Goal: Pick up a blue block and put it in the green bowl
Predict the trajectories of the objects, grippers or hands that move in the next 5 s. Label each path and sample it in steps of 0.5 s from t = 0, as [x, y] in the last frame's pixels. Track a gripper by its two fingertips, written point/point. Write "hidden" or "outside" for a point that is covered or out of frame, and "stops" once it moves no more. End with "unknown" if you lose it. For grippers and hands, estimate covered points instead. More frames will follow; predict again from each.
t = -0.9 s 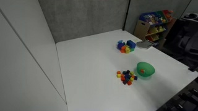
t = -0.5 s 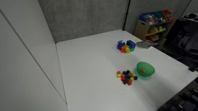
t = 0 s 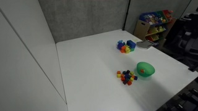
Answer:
green bowl: [145, 69] [145, 69] [145, 69] [145, 69] [145, 69] [145, 69] [145, 69] [144, 68] [143, 66] [142, 64] [143, 64]
gripper: [195, 39]/[186, 41] [176, 50]/[167, 54] [164, 60]/[157, 65] [158, 64]/[151, 70] [157, 65]/[150, 70] [151, 71]/[145, 77] [149, 77]/[143, 83] [148, 80]/[143, 86] [145, 79]/[139, 84] [141, 76]/[135, 81] [138, 75]/[133, 80]

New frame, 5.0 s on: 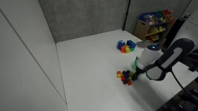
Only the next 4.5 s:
dark blue block: [136, 78] [135, 78] [135, 75] [137, 66] [142, 62] [144, 62] [144, 65] stops
gripper: [138, 75]/[133, 80] [136, 77]/[134, 80] [135, 75]/[133, 76] [138, 64]/[137, 66] [145, 58]/[143, 59] [146, 63]/[143, 64] [146, 65]/[143, 67] [148, 57]/[141, 60] [152, 52]/[145, 55] [165, 47]/[157, 50]

